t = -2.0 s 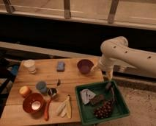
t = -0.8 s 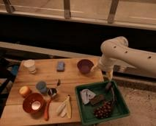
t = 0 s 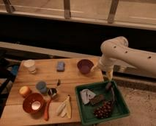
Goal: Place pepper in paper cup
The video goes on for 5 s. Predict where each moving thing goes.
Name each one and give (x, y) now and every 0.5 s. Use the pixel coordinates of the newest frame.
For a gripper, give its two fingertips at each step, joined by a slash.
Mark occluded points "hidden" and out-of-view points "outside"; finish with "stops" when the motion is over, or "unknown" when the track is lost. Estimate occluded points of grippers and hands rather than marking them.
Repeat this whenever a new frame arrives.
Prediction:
robot's right gripper: (94, 70)/(111, 78) (94, 70)/(111, 77) (79, 72)/(97, 76) (62, 79)/(81, 79) (63, 80)/(82, 80) (62, 86)/(81, 84) (53, 91)/(73, 89) (53, 93)/(72, 90) (51, 101)/(69, 96) (48, 105)/(66, 100) (44, 106)/(62, 100)

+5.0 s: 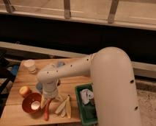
red chili pepper: (47, 110) (47, 110) (47, 110) (47, 110) (47, 110) (47, 110) (47, 110) (47, 110) (47, 110) (49, 109) (53, 104)
red bowl: (33, 103) (31, 103) (30, 103) (30, 103) (28, 103) (22, 102) stops
small metal cup with handle: (53, 92) (53, 92) (53, 92) (53, 92) (52, 92) (52, 91) (52, 90) stops
robot's right gripper: (44, 106)/(62, 100) (44, 105)/(62, 99) (47, 104)/(65, 98) (47, 105)/(64, 99) (41, 105)/(59, 99) (33, 106)/(51, 99) (34, 107)/(52, 99) (38, 109)/(56, 102) (44, 106)/(52, 104) (48, 104)/(49, 103) (52, 98)/(53, 98)

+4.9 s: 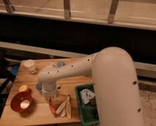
red chili pepper: (51, 106) (59, 95) (60, 82) (60, 79) (60, 75) (53, 65) (44, 61) (46, 62) (44, 60) (39, 56) (37, 55)
robot's right gripper: (51, 100)/(52, 100) (59, 90)/(60, 89) (61, 74)/(62, 74) (60, 73)/(62, 73) (62, 70)/(63, 70) (52, 60)/(53, 60) (43, 56)/(44, 56) (45, 57)/(46, 57) (43, 55)/(44, 54) (40, 52)/(41, 52) (40, 53)/(41, 53)

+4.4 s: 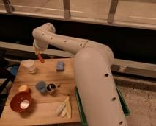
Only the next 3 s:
red chili pepper: (39, 56) (38, 56) (36, 55) (34, 54) (31, 54) (29, 55) (29, 57)
robot's right gripper: (40, 52)/(41, 52) (40, 53)/(41, 53) (38, 53)/(39, 52) (34, 50)/(35, 50) (30, 49)/(31, 49) (26, 52)/(32, 50) (25, 55)/(38, 52)

